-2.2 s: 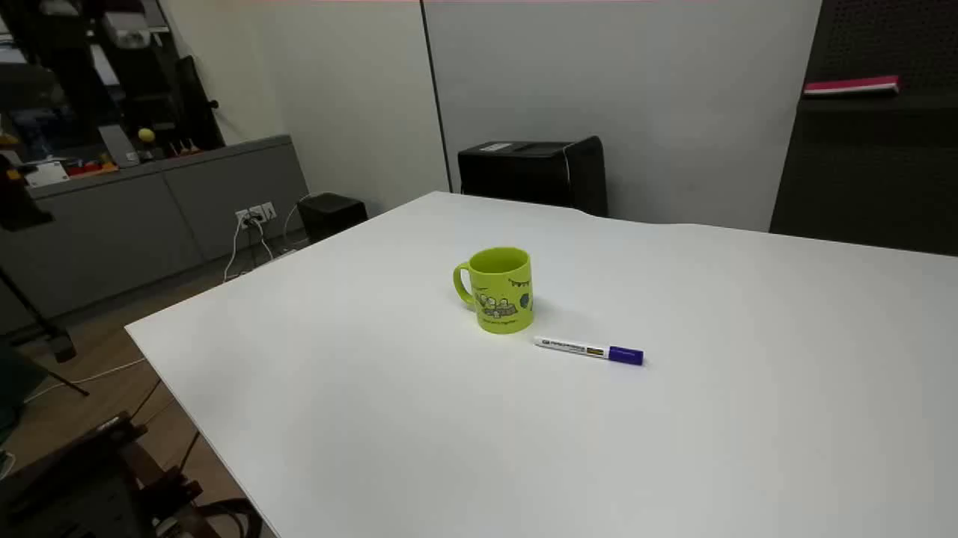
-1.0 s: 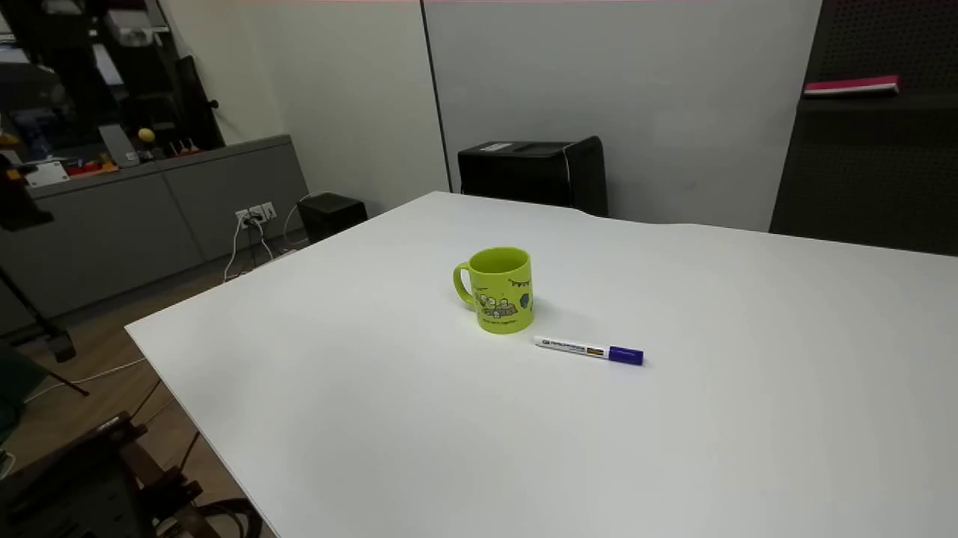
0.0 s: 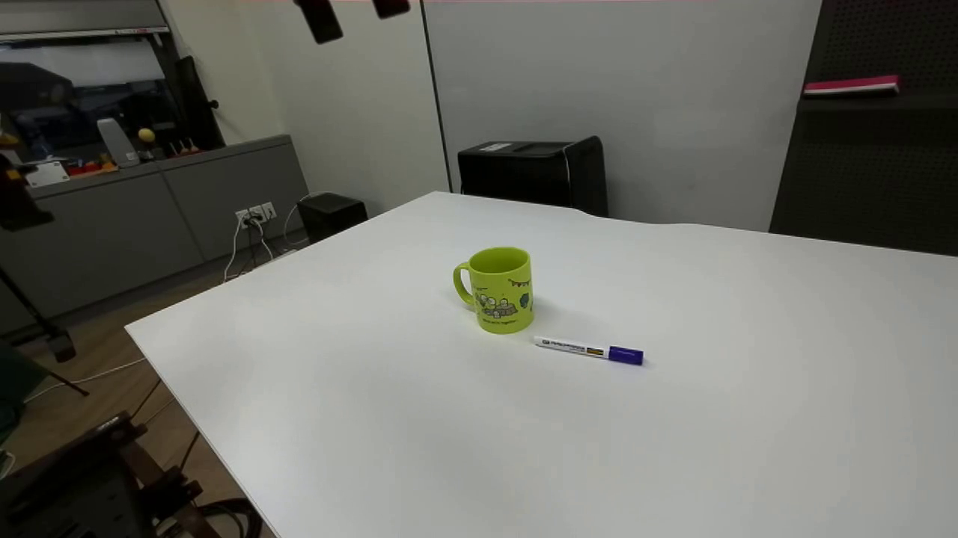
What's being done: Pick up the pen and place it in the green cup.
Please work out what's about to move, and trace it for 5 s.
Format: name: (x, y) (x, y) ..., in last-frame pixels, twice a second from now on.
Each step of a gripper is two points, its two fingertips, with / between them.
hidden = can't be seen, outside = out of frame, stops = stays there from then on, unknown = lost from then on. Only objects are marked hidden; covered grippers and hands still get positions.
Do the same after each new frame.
gripper: (396, 11)/(335, 36) (468, 34)/(405, 48) (511, 98)/(446, 99) (522, 113)/(457, 111) (526, 115)/(461, 112) (605, 134)/(549, 120) (646, 149)/(617, 127) (626, 179)/(631, 153) (603, 227)/(622, 197) (581, 277)/(602, 242) (585, 308)/(602, 268)

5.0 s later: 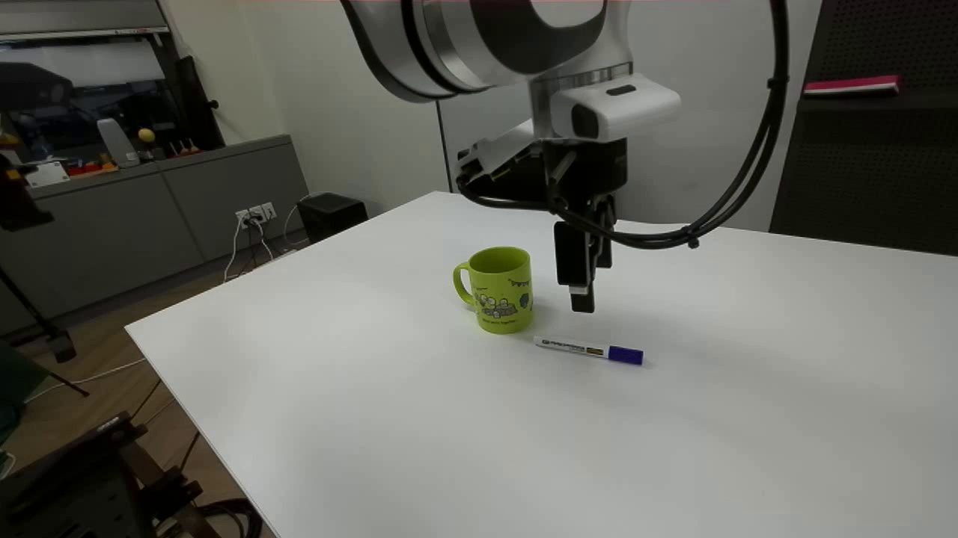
gripper: (585, 308)/(602, 268) (595, 326)/(601, 284) (606, 330)/(607, 289) (605, 336)/(602, 295) (605, 336)/(602, 295) (605, 338)/(602, 298) (597, 358)/(599, 316) (594, 371)/(600, 327) (596, 373)/(603, 330) (601, 356)/(605, 336) (603, 350)/(605, 339)

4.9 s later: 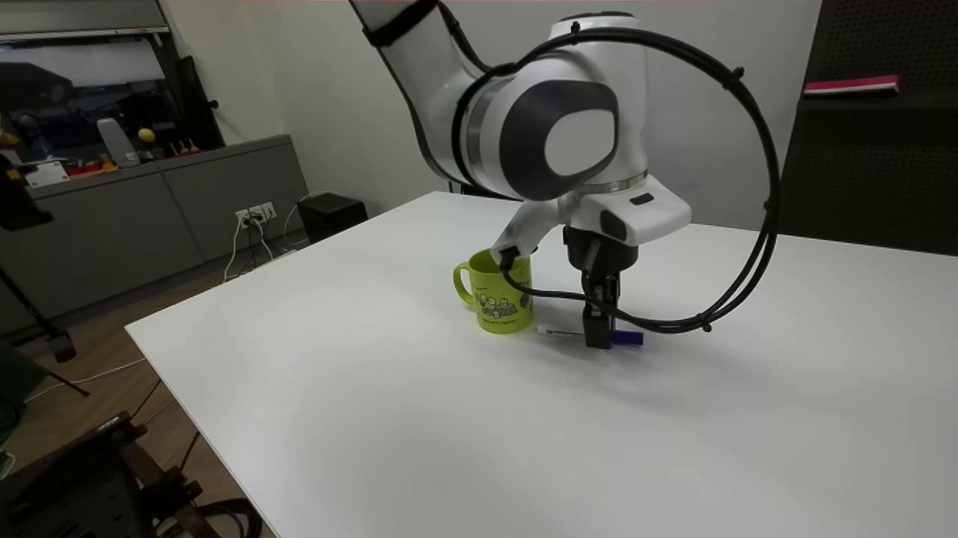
white marker pen with blue cap: (590, 335) (590, 325) (590, 293) (593, 258) (597, 223) (561, 218) (540, 232) (550, 239) (535, 246) (519, 253) (511, 263)
gripper: (604, 350)/(605, 339) (603, 340)/(605, 330) (602, 307)/(603, 298) (609, 267)/(609, 258) (614, 233)/(613, 226) (577, 225)/(576, 218) (557, 237)/(556, 231) (567, 243)/(566, 237) (556, 248)/(555, 242) (531, 255)/(531, 249) (520, 261)/(521, 256)

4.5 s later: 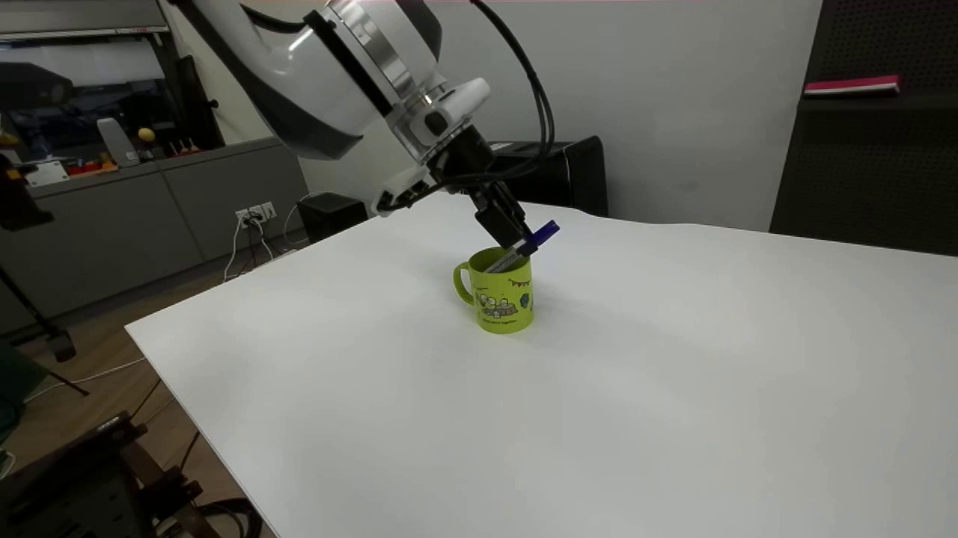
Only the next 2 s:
white marker pen with blue cap: (519, 253) (511, 263) (503, 272) stops
gripper: (532, 254)/(532, 249) (520, 260)/(521, 255) (518, 263)/(520, 249) (514, 239)/(517, 219) (522, 219)/(513, 198)

